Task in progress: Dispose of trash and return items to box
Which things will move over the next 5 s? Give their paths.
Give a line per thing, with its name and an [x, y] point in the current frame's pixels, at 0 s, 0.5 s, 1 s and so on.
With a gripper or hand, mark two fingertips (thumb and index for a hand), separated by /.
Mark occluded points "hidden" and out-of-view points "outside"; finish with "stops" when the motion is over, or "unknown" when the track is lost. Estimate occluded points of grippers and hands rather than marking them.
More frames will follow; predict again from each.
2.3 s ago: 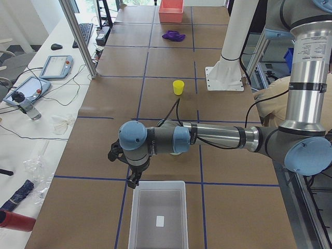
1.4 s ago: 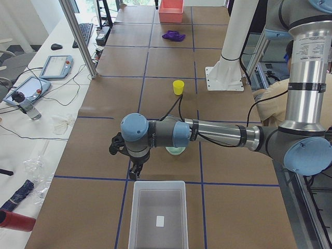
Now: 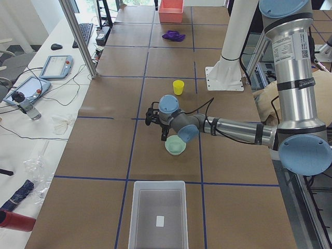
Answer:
yellow cup: [178, 87] [178, 87] [178, 87] [178, 87] [178, 87] [178, 87] [178, 87] [173, 87] [165, 86] [156, 85] [148, 112]
person's hand: outside outside outside outside outside [257, 88]/[253, 87] [258, 88]/[252, 87] [260, 88]/[254, 87] [263, 88]/[258, 87] [266, 88]/[262, 87] [268, 88]/[263, 86]
robot's left gripper: [166, 132]/[169, 118] [173, 104]/[173, 92] [172, 93]/[172, 83] [178, 91]/[178, 82] [180, 92]/[180, 82] [179, 93]/[179, 85] [178, 96]/[178, 89] [178, 93]/[178, 92] [173, 85]/[173, 84] [155, 82]/[156, 82] [144, 106]/[145, 106]

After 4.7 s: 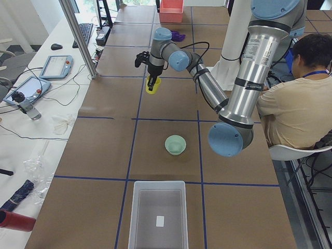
yellow cup: [153, 85] [146, 129] [141, 158] hidden hidden [156, 203] stops
purple cloth: [174, 36] [174, 36] [174, 36] [174, 36] [174, 36] [174, 36] [174, 36] [174, 36] [174, 36] [174, 36] [172, 29]
robot's left gripper: [151, 89]/[151, 89] [139, 124]/[139, 124] [136, 180]/[136, 180] [147, 210]/[147, 209] [153, 210]/[153, 209] [153, 209]/[154, 208] [148, 212]/[155, 197] [132, 190]/[142, 172] [131, 175]/[139, 156] [135, 177]/[143, 157] [135, 176]/[143, 156]
robot's right gripper: [159, 13]/[158, 11] [159, 14]/[159, 11] [160, 13]/[159, 11] [160, 14]/[159, 12] [160, 15]/[159, 13] [160, 15]/[159, 13] [160, 17]/[160, 14] [169, 26]/[169, 23] [174, 34]/[175, 29] [173, 37]/[175, 34] [174, 36]/[174, 36]

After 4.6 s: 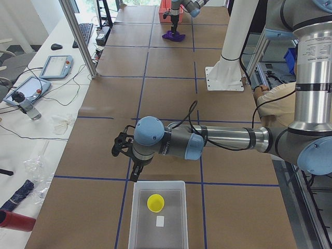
purple cloth: [174, 36] [171, 29] [169, 22] [167, 15] [166, 9] [165, 3] [165, 2] [165, 5] [165, 8] stops
robot's left gripper: [135, 177]/[143, 157] [135, 175]/[143, 156] [135, 164]/[141, 146] [141, 152]/[144, 136] [150, 157]/[154, 142] [163, 159]/[167, 145] [168, 157]/[172, 143] [171, 156]/[175, 143] [172, 158]/[176, 144] [172, 157]/[175, 145] [174, 153]/[174, 152]
robot's right gripper: [173, 37]/[175, 34] [174, 36]/[174, 36] [170, 25]/[170, 25] [169, 6]/[169, 6] outside outside outside outside outside outside outside

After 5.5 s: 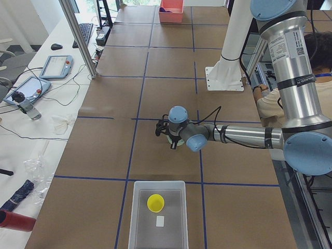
light green bowl: [177, 136] [169, 152] [161, 169] [153, 185] hidden hidden hidden [158, 236] stops
person's hand: [267, 88]/[261, 86] [275, 83]/[272, 80] [283, 78]/[283, 75] [292, 73]/[294, 69] [291, 73]/[292, 68] [289, 73]/[289, 67] [289, 72]/[289, 67] [289, 72]/[288, 67] [288, 72]/[287, 67] [287, 73]/[287, 67] [274, 75]/[277, 70]
robot's left gripper: [174, 145]/[174, 145] [172, 135]/[172, 135] [164, 161]/[164, 160] [143, 204]/[143, 203] [149, 230]/[149, 229] [155, 240]/[155, 239] [156, 242]/[156, 241] [154, 246]/[156, 237] [142, 240]/[148, 215] [134, 178]/[140, 158] [147, 153]/[152, 136]
robot's right gripper: outside outside outside [163, 1]/outside stops

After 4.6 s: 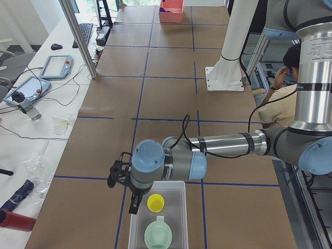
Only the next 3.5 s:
person's hand: [287, 73]/[287, 67] [272, 75]/[276, 70] [262, 77]/[269, 72] outside outside outside [262, 99]/[256, 96] [262, 98]/[256, 96]
robot's left gripper: [135, 172]/[141, 153] [149, 153]/[154, 136] [160, 154]/[165, 138] [161, 154]/[166, 138] [160, 157]/[167, 142] [163, 166]/[170, 150] stops

